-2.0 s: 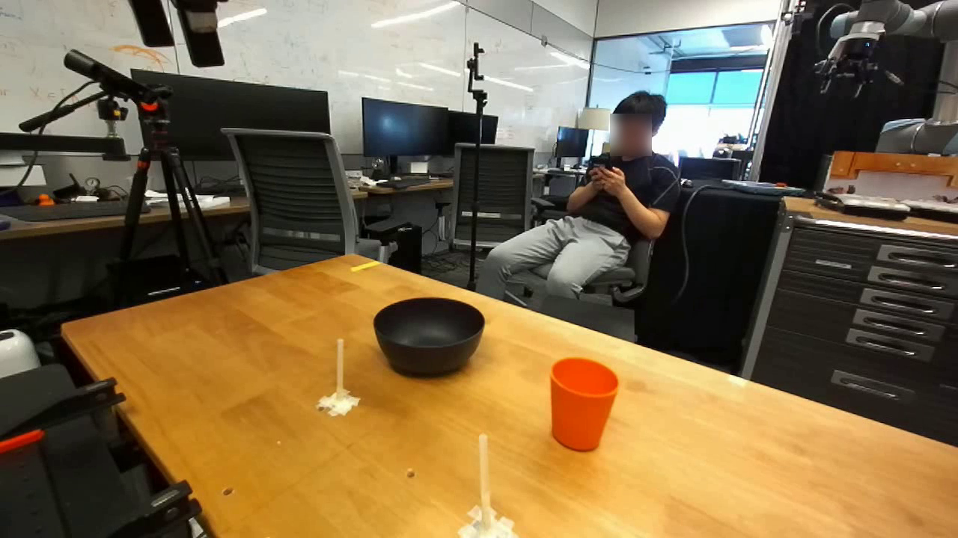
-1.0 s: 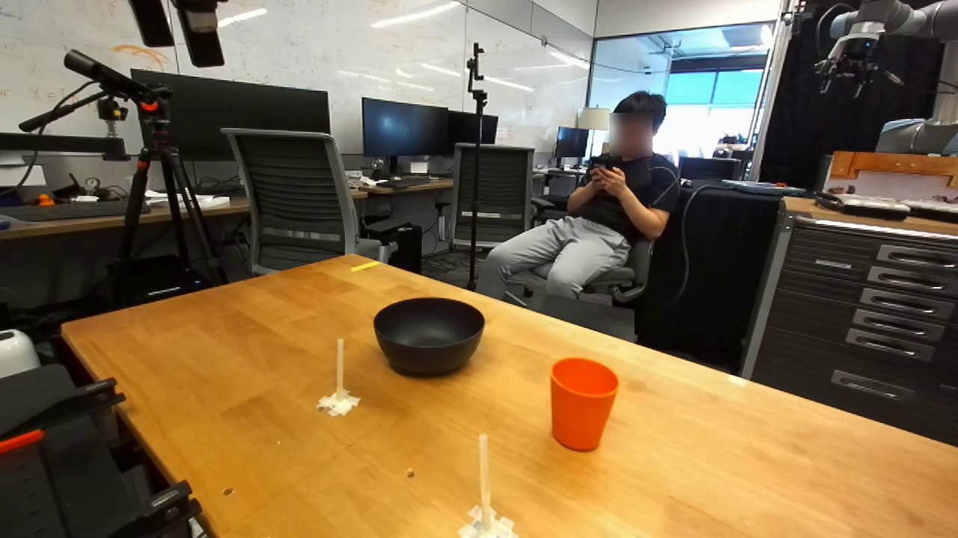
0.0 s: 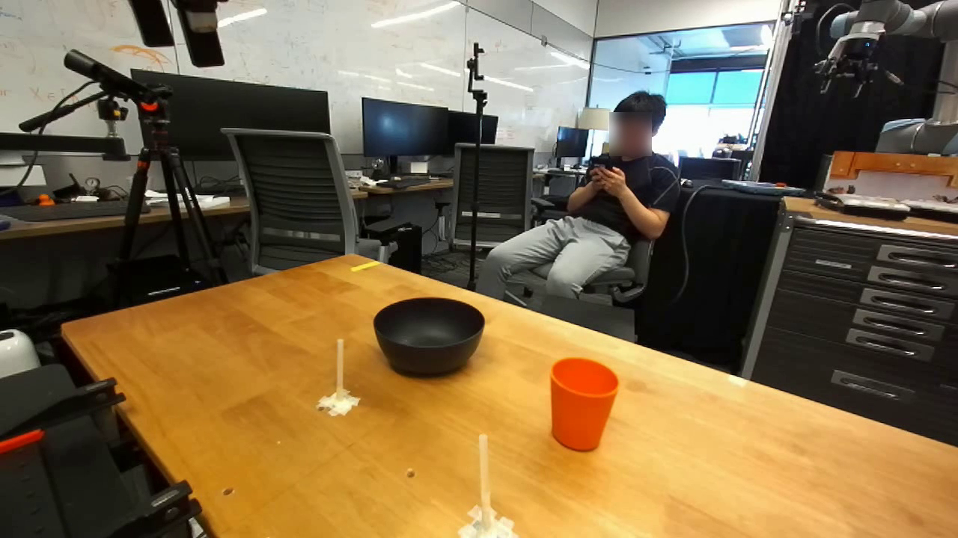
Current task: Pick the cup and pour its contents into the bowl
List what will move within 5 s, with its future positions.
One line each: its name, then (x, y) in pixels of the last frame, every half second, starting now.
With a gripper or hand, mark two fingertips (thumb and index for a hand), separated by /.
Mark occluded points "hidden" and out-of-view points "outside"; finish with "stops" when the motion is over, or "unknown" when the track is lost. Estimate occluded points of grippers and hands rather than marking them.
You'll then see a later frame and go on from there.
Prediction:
hand on the left: (599, 166)/(603, 173) (599, 166)/(603, 173) (599, 166)/(603, 173) (599, 166)/(603, 173) (599, 166)/(603, 173) (605, 142)/(607, 132) (609, 126)/(612, 115) stops
gripper: (212, 66)/(166, 50) (213, 68)/(167, 51) (246, 2)/outside outside outside outside outside (707, 23)/(617, 24) (683, 139)/(605, 121) (675, 199)/(600, 175) (673, 266)/(597, 232)

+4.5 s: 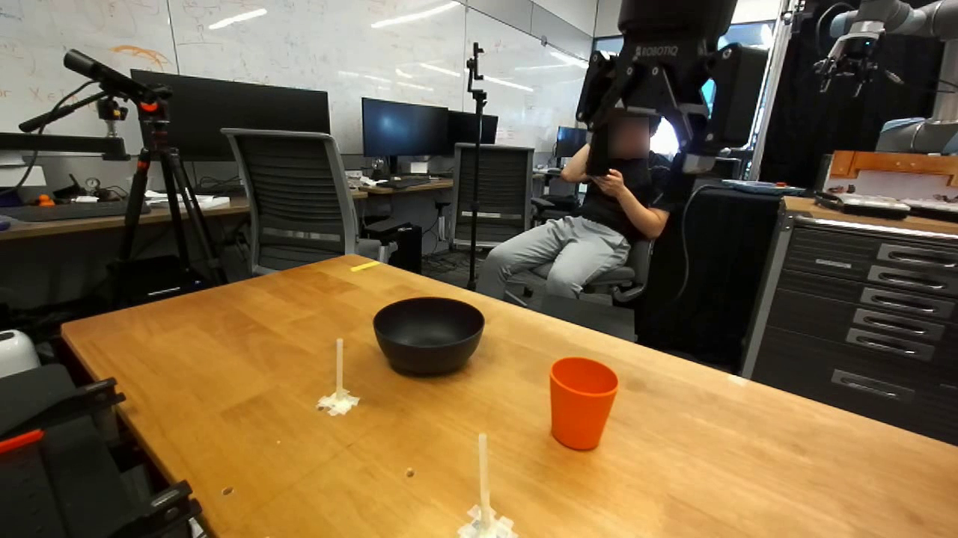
orange cup: (582, 403) (582, 403) (582, 403) (582, 403) (582, 403) (582, 403) (579, 401) (576, 397) (572, 394) (569, 376) (546, 328)
gripper: (676, 203)/(600, 178) (673, 270)/(597, 235) (692, 314)/(613, 275) (663, 350)/(593, 307) (660, 385)/(592, 338) (646, 421)/(583, 369) (621, 413)/(580, 379) (602, 392)/(596, 387) (602, 392)/(599, 390) (601, 374)/(598, 372) (583, 318)/(579, 316)

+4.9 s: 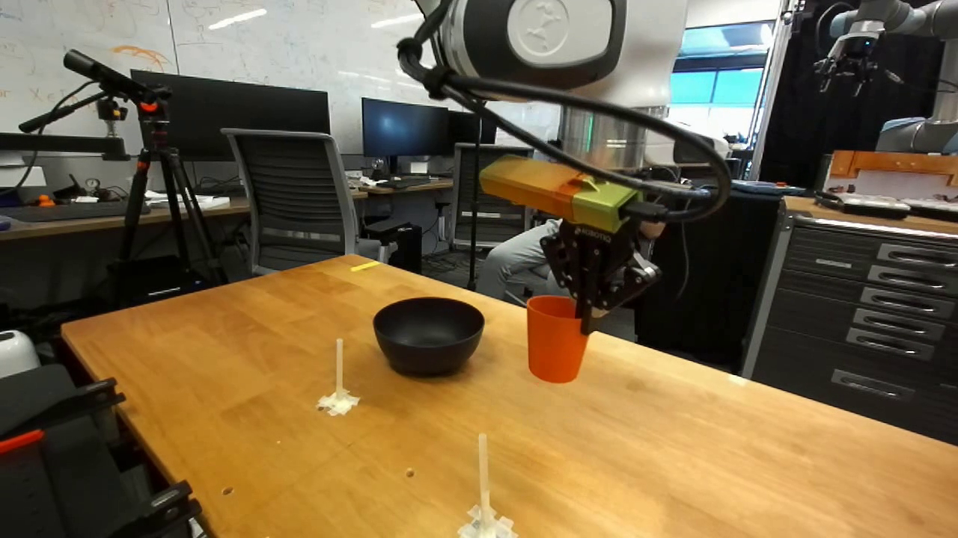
orange cup: (557, 338) (515, 301) (465, 286) (451, 271) (486, 256) (513, 262) (494, 304) (481, 329) (469, 353) (471, 342) (475, 327)
gripper: (589, 333)/(586, 331) (548, 288)/(545, 286) (493, 263)/(490, 262) (479, 241)/(476, 241) (515, 224)/(512, 225) (543, 226)/(539, 227) (525, 266)/(522, 267) (498, 312)/(495, 312) (489, 329)/(486, 329) (480, 306)/(477, 306) (485, 290)/(482, 290)

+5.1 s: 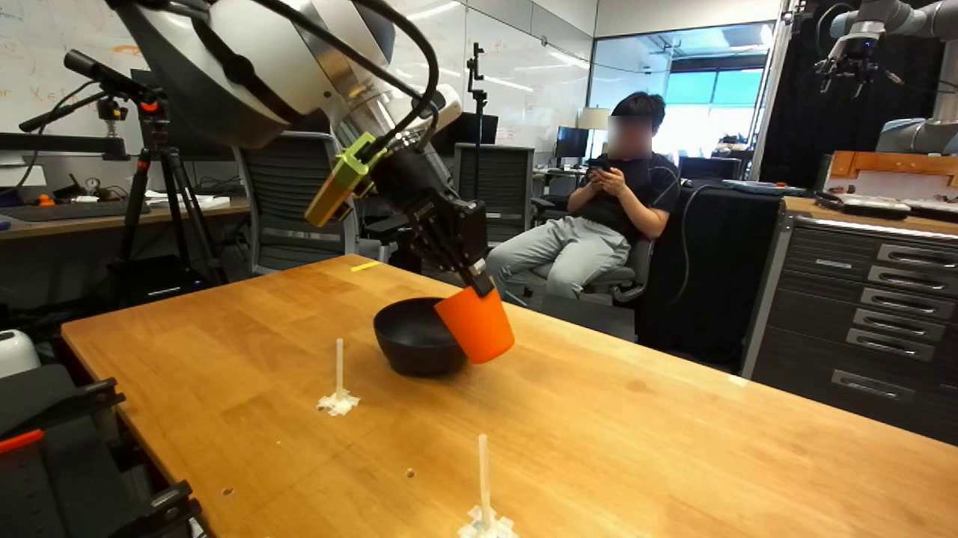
orange cup: (476, 323) (476, 323) (472, 303) (478, 309) (474, 325) (481, 318) (481, 305) (485, 305) (491, 301) (484, 291) (482, 287)
small yellow and white pieces: hidden hidden hidden hidden hidden hidden hidden hidden hidden (449, 305) (431, 324)
gripper: (488, 291)/(485, 292) (483, 293)/(481, 294) (475, 274)/(473, 275) (478, 278)/(476, 280) (471, 296)/(470, 298) (478, 287)/(476, 289) (476, 273)/(475, 275) (473, 277)/(472, 279) (479, 275)/(479, 277) (468, 264)/(468, 267) (463, 261)/(463, 264)

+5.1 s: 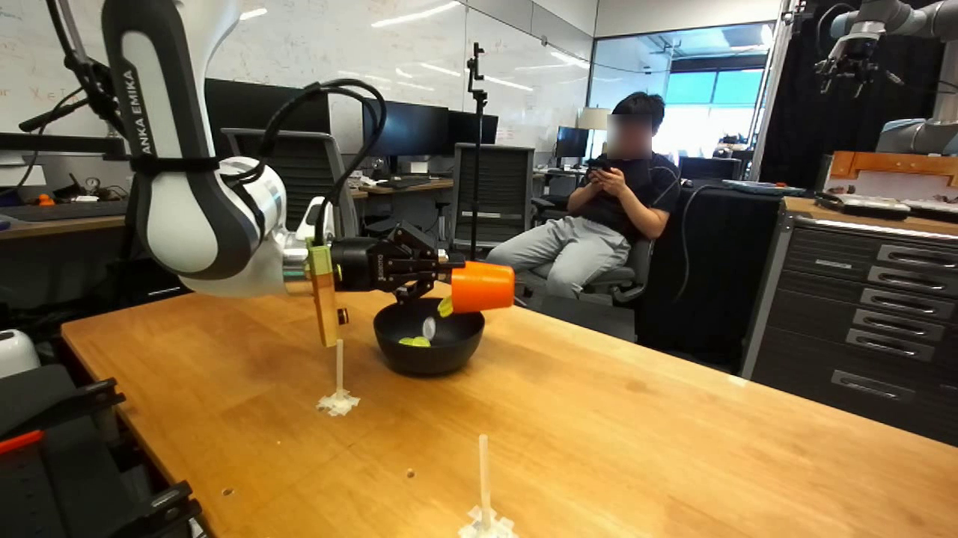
orange cup: (482, 287) (482, 284) (482, 271) (471, 273) (445, 279) (411, 262) (405, 225) (408, 181) (414, 189) (408, 156) (408, 102)
gripper: (463, 262)/(462, 264) (460, 259)/(460, 262) (456, 248)/(457, 251) (453, 248)/(454, 251) (423, 256)/(423, 259) (393, 233)/(393, 236) (381, 205)/(380, 207) (409, 155)/(407, 155) (453, 178)/(451, 177) (422, 158)/(421, 155) (414, 68)/(414, 66)

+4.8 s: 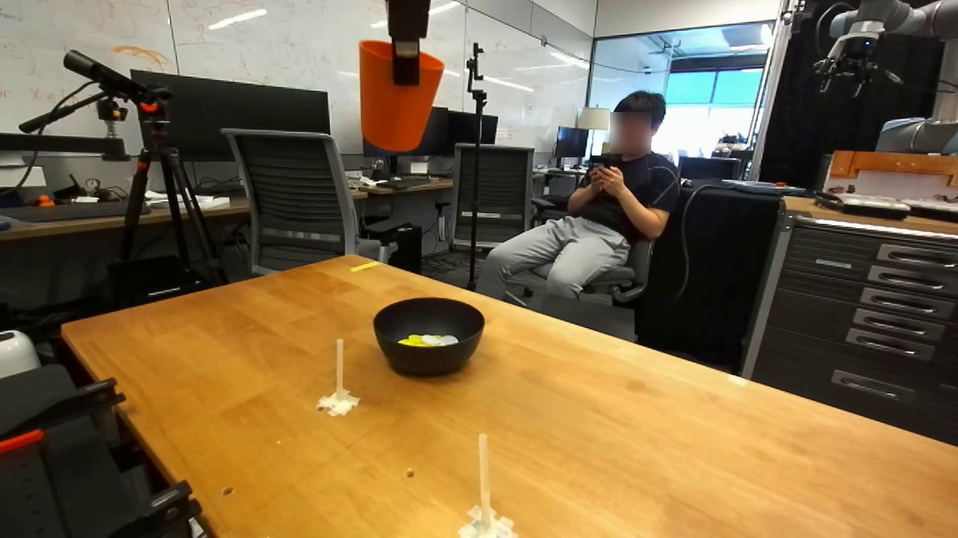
orange cup: (398, 96) (423, 111) (472, 166) (523, 226) (516, 271) (510, 295) (498, 298) (498, 302) (514, 343) (510, 395) (513, 412)
hand on the left: (599, 166)/(603, 172) (595, 167)/(599, 173) (593, 167)/(597, 173) (593, 167)/(597, 173) (593, 167)/(597, 173) (594, 165)/(598, 171) (594, 164)/(599, 170) (594, 162)/(598, 167) (593, 149)/(599, 147) (607, 127)/(613, 119) (594, 167)/(599, 173)
gripper: (410, 86)/(410, 84) (432, 84)/(433, 83) (502, 136)/(501, 135) (564, 191)/(562, 190) (540, 248)/(538, 247) (537, 275)/(534, 274) (522, 283)/(519, 281) (524, 290)/(521, 288) (543, 341)/(540, 338) (535, 394)/(532, 391) (543, 412)/(539, 410)

